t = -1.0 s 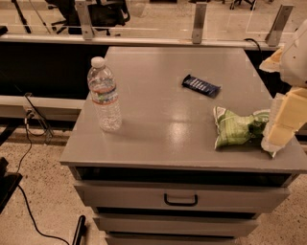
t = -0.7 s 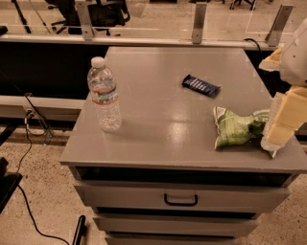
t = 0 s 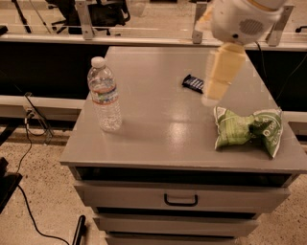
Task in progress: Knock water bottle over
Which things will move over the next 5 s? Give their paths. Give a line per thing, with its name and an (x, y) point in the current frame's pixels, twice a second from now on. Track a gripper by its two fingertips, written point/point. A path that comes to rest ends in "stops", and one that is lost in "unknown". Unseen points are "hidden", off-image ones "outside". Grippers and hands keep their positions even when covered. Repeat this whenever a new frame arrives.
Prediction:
clear plastic water bottle: (105, 96) (105, 96) (105, 96) (105, 96) (105, 96) (105, 96) (105, 95) (106, 97) (123, 95) (137, 97) (143, 97)
robot gripper: (209, 103)/(196, 28) (182, 87)/(176, 12) (155, 84)/(148, 14) (134, 89)/(124, 26) (120, 93)/(113, 37) (106, 96)/(103, 48) (95, 94)/(95, 70) (98, 95)/(98, 75) (116, 94)/(117, 75) (130, 95)/(131, 77) (137, 95)/(138, 78)

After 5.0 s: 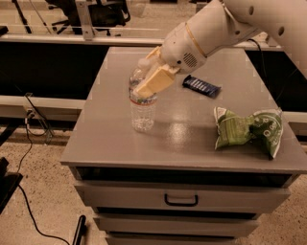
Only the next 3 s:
clear plastic water bottle: (143, 97) (154, 89) (157, 90) (156, 93) (154, 97) (152, 104) (143, 111)
robot gripper: (137, 95)/(138, 78) (146, 90)/(145, 72) (147, 92)/(145, 73) (145, 97)/(142, 79) (142, 103)/(139, 84) (139, 115)/(133, 93) (137, 129)/(123, 96)

